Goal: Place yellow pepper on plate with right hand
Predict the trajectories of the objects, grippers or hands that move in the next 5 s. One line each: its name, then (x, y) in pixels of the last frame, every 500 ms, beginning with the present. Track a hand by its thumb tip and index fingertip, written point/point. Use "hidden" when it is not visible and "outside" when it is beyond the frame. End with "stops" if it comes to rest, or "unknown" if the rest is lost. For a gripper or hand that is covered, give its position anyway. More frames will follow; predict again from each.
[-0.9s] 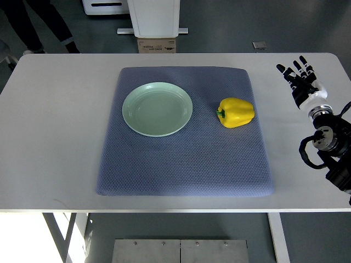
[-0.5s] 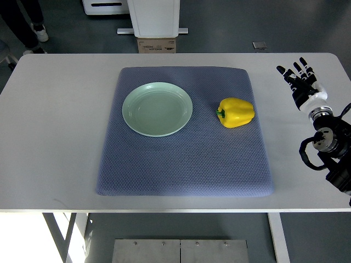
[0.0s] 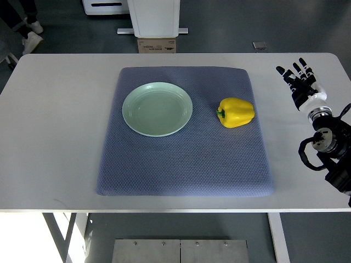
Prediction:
five-fingered robot hand: (277, 67)/(301, 59) (278, 68)/(302, 59) (278, 65)/(302, 56) (273, 53)/(298, 37) (259, 63)/(275, 27) (249, 93)/(248, 46) (239, 116)/(228, 68) (232, 130)/(218, 84) (229, 131)/(213, 88) (227, 129)/(214, 99) (224, 123)/(213, 98)

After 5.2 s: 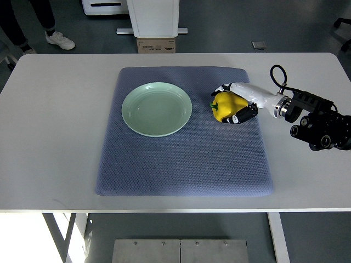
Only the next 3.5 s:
yellow bell pepper: (229, 107) (222, 88) (210, 92) (198, 95) (187, 98) (177, 100) stops
five-fingered robot hand: (222, 121)/(212, 95) (214, 103)/(203, 76) (201, 106)/(192, 79) (189, 109)/(180, 83) (184, 111)/(175, 76) (184, 111)/(174, 65) (182, 105)/(175, 58) (205, 91)/(212, 45)

